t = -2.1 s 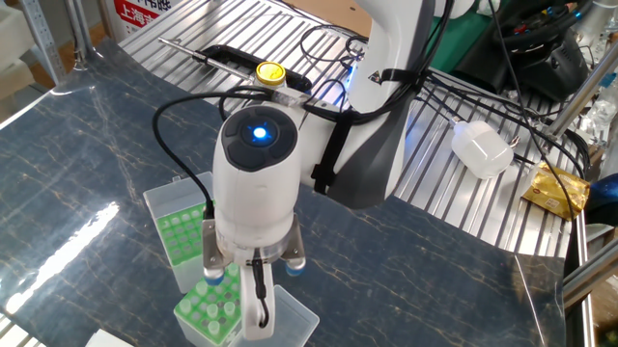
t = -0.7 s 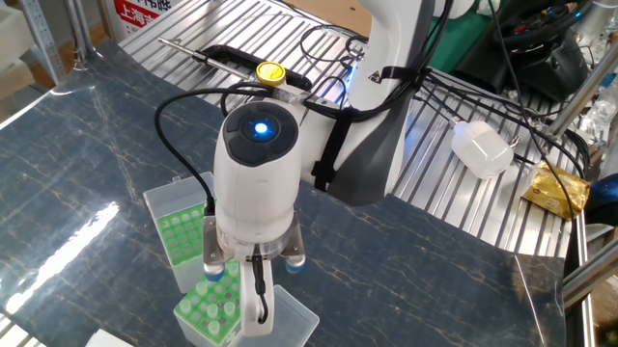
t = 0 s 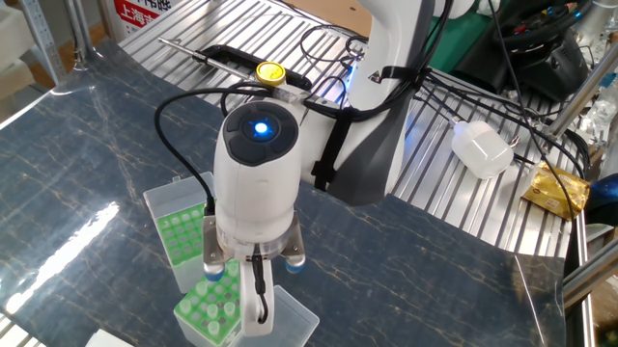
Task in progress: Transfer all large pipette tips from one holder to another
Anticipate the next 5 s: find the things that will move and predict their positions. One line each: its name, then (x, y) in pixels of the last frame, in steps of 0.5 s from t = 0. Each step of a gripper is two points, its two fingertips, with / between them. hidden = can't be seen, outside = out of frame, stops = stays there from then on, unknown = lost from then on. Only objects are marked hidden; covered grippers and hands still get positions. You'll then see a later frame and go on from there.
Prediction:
large clear pipette tip: hidden hidden hidden hidden hidden hidden (248, 266) (246, 258) (242, 248) (235, 236) (229, 227)
gripper: (248, 268)/(253, 319) (248, 268)/(253, 319) (251, 289)/(251, 292) (252, 282)/(252, 285) (255, 267)/(255, 270) (255, 256)/(255, 259) (256, 245)/(257, 249) (250, 237)/(251, 240) (251, 228)/(251, 231) (239, 215)/(241, 218) (231, 202)/(233, 205)

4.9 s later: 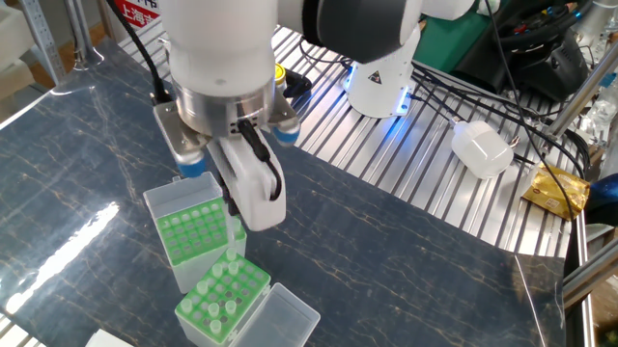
large clear pipette tip: (231, 228) (223, 222) (215, 215) (212, 211) (212, 209) (212, 207) (213, 206) (216, 207) (217, 208) (217, 213) (217, 219)
gripper: (233, 206)/(235, 209) (229, 197)/(231, 200) (224, 190)/(227, 193) (212, 188)/(215, 191) (213, 187)/(216, 189) (214, 184)/(217, 186) (213, 184)/(216, 186) (218, 183)/(220, 186) (220, 184)/(222, 186) (219, 188)/(221, 190) (220, 197)/(222, 200)

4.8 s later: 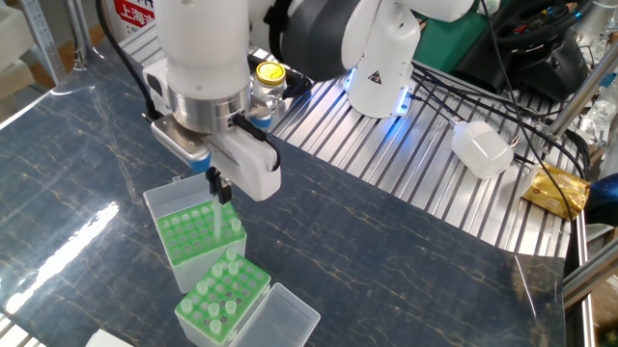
large clear pipette tip: (217, 218) (216, 221) (216, 223) (217, 237) (217, 237) (217, 237) hidden hidden hidden hidden hidden
gripper: (221, 197)/(223, 199) (218, 198)/(221, 200) (218, 198)/(221, 200) (218, 198)/(221, 200) (218, 198)/(221, 200) (202, 183)/(238, 217) (213, 187)/(245, 224) (234, 197)/(260, 240) (241, 214)/(265, 261) stops

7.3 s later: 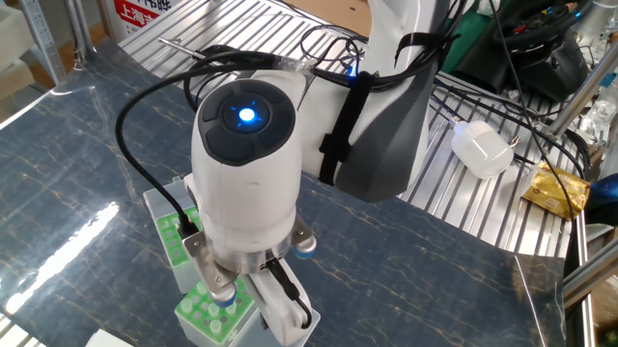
gripper: (254, 259)/(254, 259) (232, 273)/(263, 322) (225, 278)/(257, 325) (226, 287)/(258, 332) (227, 292)/(258, 337) (225, 291)/(256, 333) (225, 290)/(256, 333) (223, 289)/(254, 332) stops

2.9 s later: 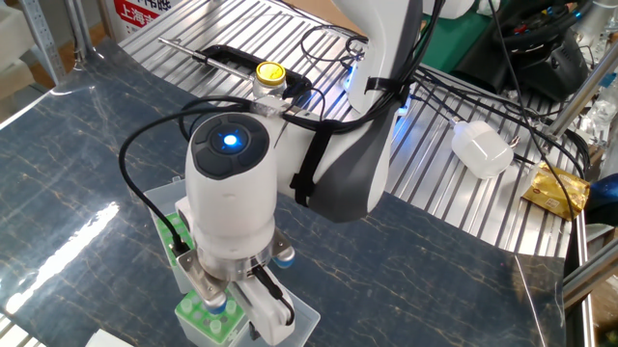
gripper: (225, 290)/(256, 333) (224, 290)/(255, 332) (222, 289)/(252, 333) (222, 290)/(251, 334) (222, 290)/(251, 335) (222, 290)/(251, 335) (222, 290)/(251, 335) (234, 308)/(239, 316) (235, 304)/(237, 307) (233, 291)/(235, 295) (234, 287)/(236, 290)

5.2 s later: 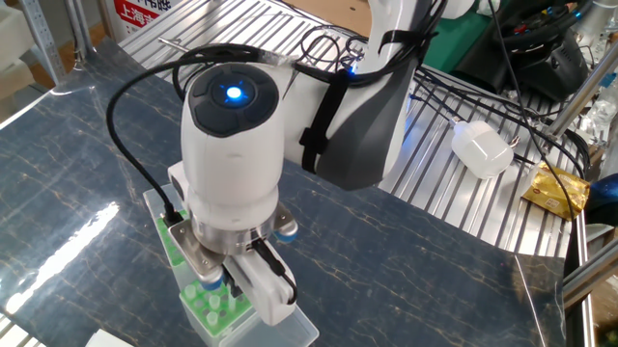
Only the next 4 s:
large clear pipette tip: (232, 304) (230, 294) (231, 285) (229, 275) (225, 267) (214, 256) (206, 249) (198, 243) (190, 237)
gripper: (234, 286)/(236, 289) (232, 272)/(234, 276) (232, 263)/(234, 267) (228, 255)/(230, 259) (220, 239)/(223, 243) (211, 232)/(215, 236) (198, 224)/(202, 227) (181, 217)/(186, 220) (180, 213)/(185, 216)

